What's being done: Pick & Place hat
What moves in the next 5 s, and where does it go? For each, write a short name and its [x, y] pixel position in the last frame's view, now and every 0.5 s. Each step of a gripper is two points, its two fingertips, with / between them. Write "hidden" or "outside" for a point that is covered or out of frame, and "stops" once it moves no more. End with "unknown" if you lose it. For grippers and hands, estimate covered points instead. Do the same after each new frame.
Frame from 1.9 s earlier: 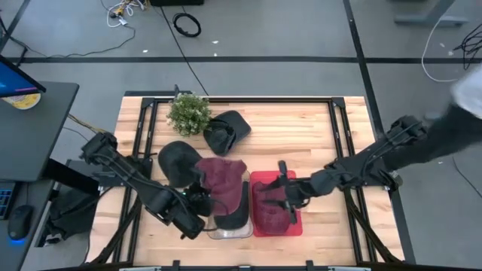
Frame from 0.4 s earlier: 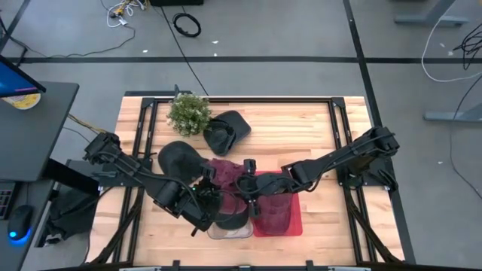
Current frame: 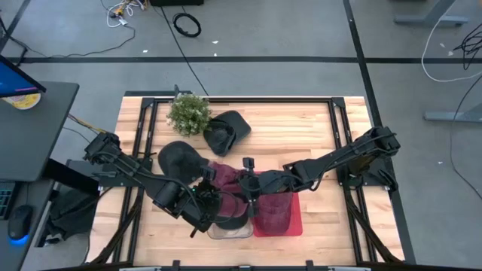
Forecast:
maroon cap: [225, 187] [225, 187] [224, 187] [233, 186] [244, 186] [257, 192] [271, 206] stops
robot's left gripper: [220, 189]/[220, 189] [220, 190]/[220, 190] [221, 189]/[221, 189] [221, 189]/[221, 189] [220, 193]/[219, 200] stops
robot's right gripper: [229, 192]/[228, 183] [232, 190]/[231, 182] [232, 197]/[231, 189] [231, 194]/[231, 193] [238, 193]/[238, 193] [269, 201]/[269, 201] [281, 215]/[281, 215] [279, 209]/[279, 209] [275, 211]/[274, 208] [278, 214]/[276, 208] [277, 211]/[273, 205]

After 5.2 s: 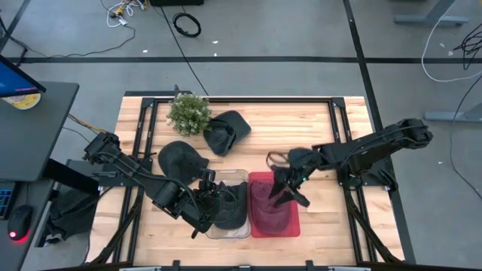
robot's left gripper: [221, 190]/[220, 199] [223, 187]/[222, 197] [224, 188]/[223, 197] [224, 188]/[223, 198] [224, 188]/[223, 198] [225, 187]/[224, 196] [225, 187]/[224, 196] [214, 173]/[214, 182] [202, 156]/[204, 164] [191, 153]/[194, 161] [194, 150]/[197, 159]
robot's right gripper: [275, 207]/[270, 200] [276, 172]/[273, 165] [294, 171]/[289, 162] [318, 169]/[313, 160] [336, 168]/[330, 159] [310, 163]/[309, 154] [305, 175]/[302, 166] stops

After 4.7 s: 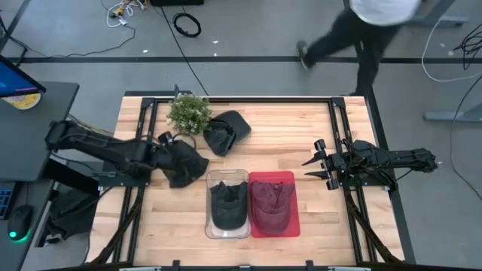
black cap: [182, 163] [182, 163] [182, 163] [180, 163] [180, 164] [193, 160] [211, 175] [228, 197] stops
robot's left gripper: [187, 148]/[190, 156] [191, 150]/[194, 161] [178, 148]/[182, 157] [176, 153]/[182, 161] [179, 160]/[179, 160] [188, 154]/[188, 154] [207, 168]/[207, 169] [223, 190]/[223, 190] [226, 188]/[226, 189] stops

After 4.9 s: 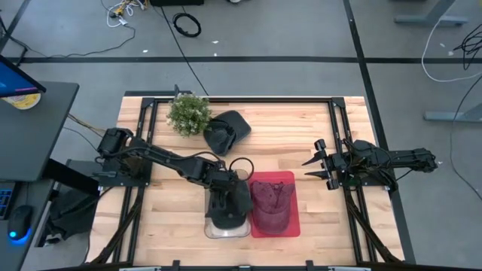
robot's left gripper: [227, 187]/[227, 191] [226, 188]/[226, 194] [239, 180]/[240, 187] [235, 205]/[234, 212] [234, 205]/[234, 211] [237, 200]/[236, 205] [229, 173]/[229, 180] [223, 155]/[225, 161] [215, 140]/[217, 145] stops

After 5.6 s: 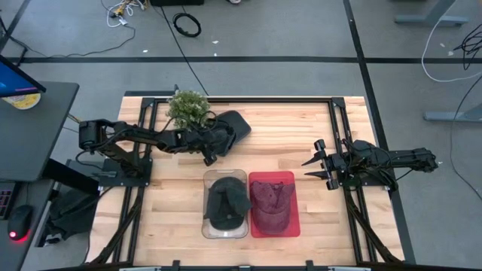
black cap: [226, 132] [230, 129] [229, 129] [225, 134] [223, 150] [221, 161] [221, 181] [221, 200] [221, 207] stops
robot's left gripper: [214, 142]/[216, 147] [218, 143]/[220, 147] [220, 144]/[220, 144] [222, 138]/[222, 138] [220, 143]/[220, 143] [214, 161]/[214, 161] [205, 186]/[205, 186] [207, 209]/[207, 209] [218, 211]/[218, 211] [215, 218]/[215, 218] [215, 185]/[215, 185]

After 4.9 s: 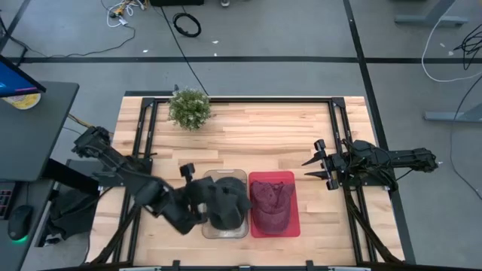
robot's left gripper: [214, 188]/[214, 188] [223, 193]/[223, 194] [230, 191]/[230, 191] [229, 190]/[229, 190] [227, 190]/[228, 195] [226, 181]/[227, 188] [235, 190]/[235, 197] [236, 201]/[236, 208] [230, 201]/[230, 207] [230, 200]/[230, 206] [235, 200]/[235, 206]

